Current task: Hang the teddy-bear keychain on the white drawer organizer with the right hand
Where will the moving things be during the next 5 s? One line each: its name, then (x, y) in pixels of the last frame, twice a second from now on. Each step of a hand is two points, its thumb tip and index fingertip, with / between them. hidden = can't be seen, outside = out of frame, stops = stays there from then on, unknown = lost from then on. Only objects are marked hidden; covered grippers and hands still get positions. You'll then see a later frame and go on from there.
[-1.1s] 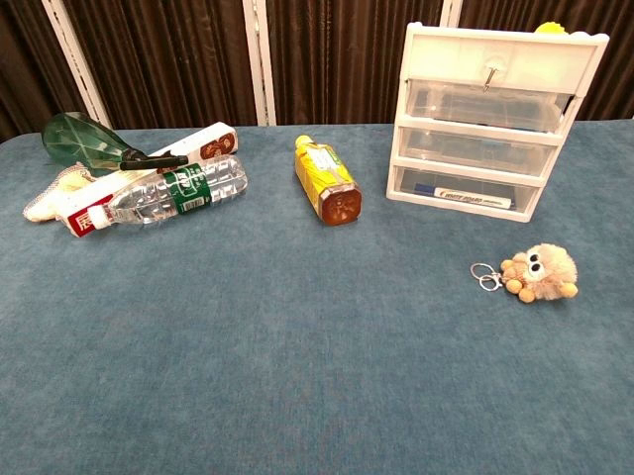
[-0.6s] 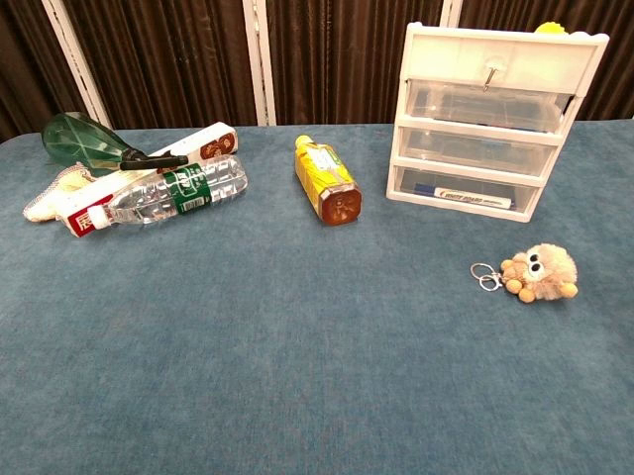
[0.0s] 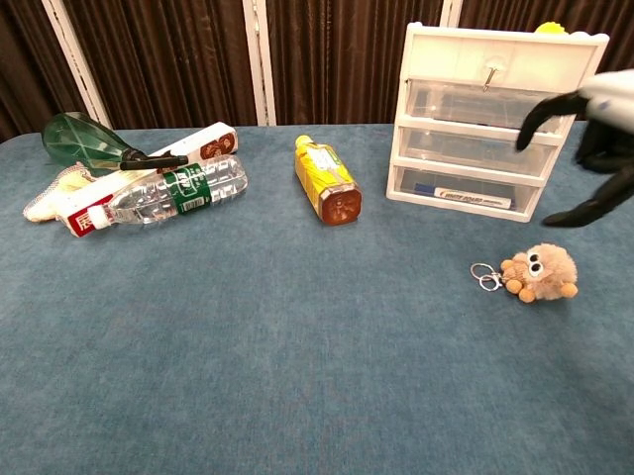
teddy-bear keychain: (535, 274) (535, 274) (535, 274) (535, 274) (535, 274) (535, 274) (536, 274) (513, 265) (467, 233) (438, 187) (441, 153)
right robot hand: (544, 222)/(519, 148) (445, 274)/(440, 233) (464, 282)/(462, 244) (475, 286)/(475, 251) (480, 290)/(482, 261) (480, 287)/(489, 268) (477, 282)/(489, 265) (465, 258)/(474, 238) (447, 209)/(457, 188) (437, 157)/(450, 135) (436, 120)/(450, 96)

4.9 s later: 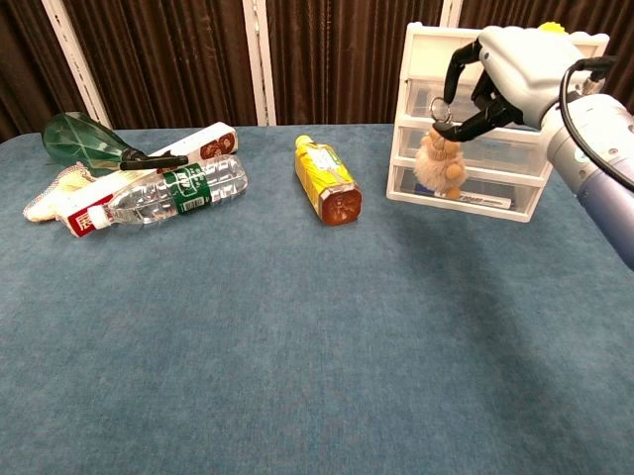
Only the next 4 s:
teddy-bear keychain: (440, 159) (446, 130) (457, 131) (472, 137) (472, 139) (469, 142) (471, 150) stops
right robot hand: (434, 126)/(448, 102) (447, 99)/(457, 71) (469, 90)/(477, 61) (481, 99)/(490, 71) (478, 101)/(487, 74) (478, 107)/(482, 75) (477, 110)/(476, 66) (499, 108)/(497, 44) outside

